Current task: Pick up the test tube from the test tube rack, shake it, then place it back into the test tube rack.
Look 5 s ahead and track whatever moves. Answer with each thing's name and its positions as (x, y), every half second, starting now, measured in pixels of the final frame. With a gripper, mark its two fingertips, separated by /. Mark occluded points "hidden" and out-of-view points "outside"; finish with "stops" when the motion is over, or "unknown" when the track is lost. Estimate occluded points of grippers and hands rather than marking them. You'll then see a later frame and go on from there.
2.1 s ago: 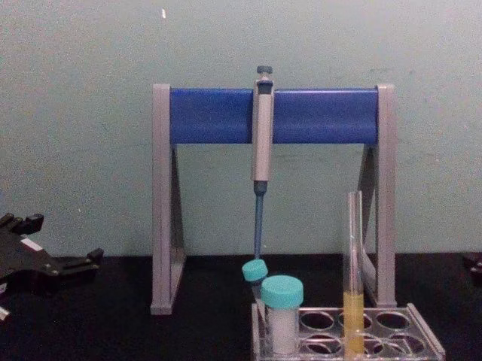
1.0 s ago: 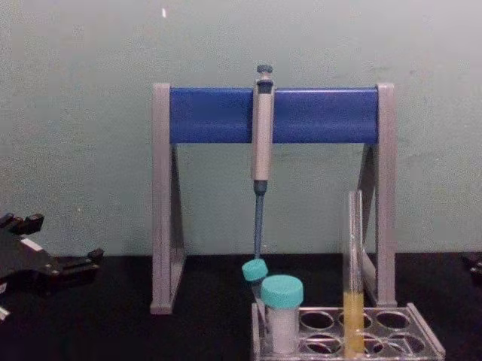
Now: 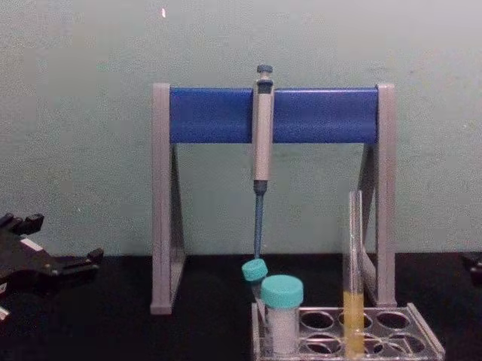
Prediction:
robot's right gripper: (469, 258)/outside (469, 258)/outside (465, 258)/outside (449, 253)/outside (404, 260)/(458, 240) (369, 287)/(415, 261) (340, 279)/(383, 256) (329, 264)/(371, 242) (323, 262)/(366, 241) (325, 260)/(365, 241) (335, 254)/(356, 244)

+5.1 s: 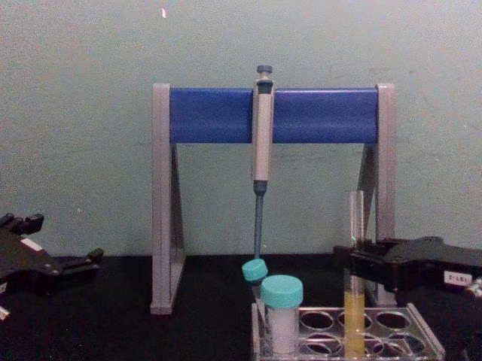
glass test tube with yellow liquid: (355, 276) (358, 276) (356, 273) (357, 269) (360, 237) (362, 201) (362, 188) (363, 185) (384, 190) (364, 195) (360, 181)
robot's right gripper: (338, 253)/(354, 245) (342, 252)/(352, 246) (340, 250)/(350, 244) (339, 246)/(349, 240) (343, 210)/(354, 204) (349, 166)/(360, 161) (344, 159)/(355, 155) (350, 155)/(361, 151) (383, 164)/(395, 159) (337, 164)/(348, 160) (347, 151)/(358, 147)

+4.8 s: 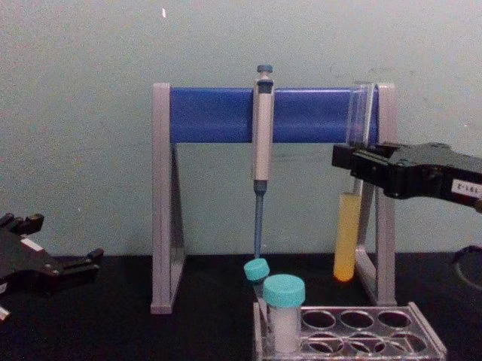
glass test tube with yellow liquid: (352, 182) (371, 180) (396, 185) (391, 193) (367, 186) (361, 182) (379, 183) (398, 184) (392, 181) (380, 178) (368, 174)
robot's right gripper: (338, 152)/(349, 148) (357, 151)/(369, 147) (390, 154)/(402, 149) (360, 166)/(372, 161) (329, 155)/(341, 150) (345, 154)/(357, 149) (353, 153)/(364, 148) (381, 151)/(393, 147) (362, 170)/(374, 165) (328, 156)/(339, 151) (347, 146)/(359, 142)

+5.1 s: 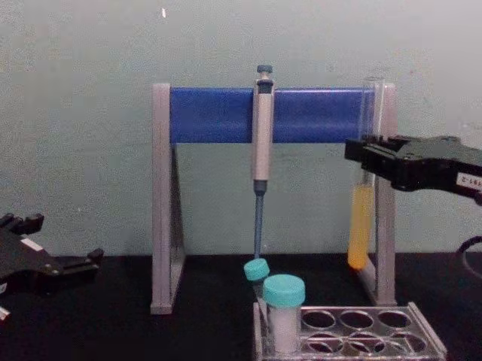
glass test tube with yellow liquid: (365, 174) (368, 173) (369, 173) (369, 180) (372, 196) (370, 215) (367, 219) (361, 235) (361, 247) (362, 259) (362, 271)
robot's right gripper: (350, 145)/(362, 141) (356, 144)/(367, 139) (355, 143)/(367, 139) (355, 145)/(366, 141) (358, 163)/(369, 158) (355, 183)/(366, 178) (352, 189)/(363, 183) (346, 205)/(357, 199) (345, 225)/(356, 220) (347, 235)/(358, 230) (347, 247)/(358, 241)

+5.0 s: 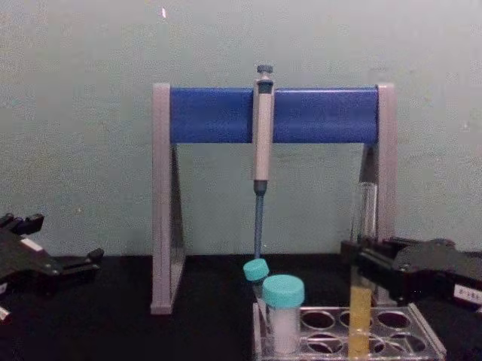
glass test tube with yellow liquid: (362, 271) (361, 276) (358, 276) (349, 276) stops
robot's right gripper: (347, 247)/(358, 241) (345, 255)/(356, 249) (343, 256)/(357, 248) (331, 261)/(366, 243) (326, 264)/(372, 241) (371, 254)/(420, 229) (470, 284)/outside (461, 340)/outside (447, 355)/outside stops

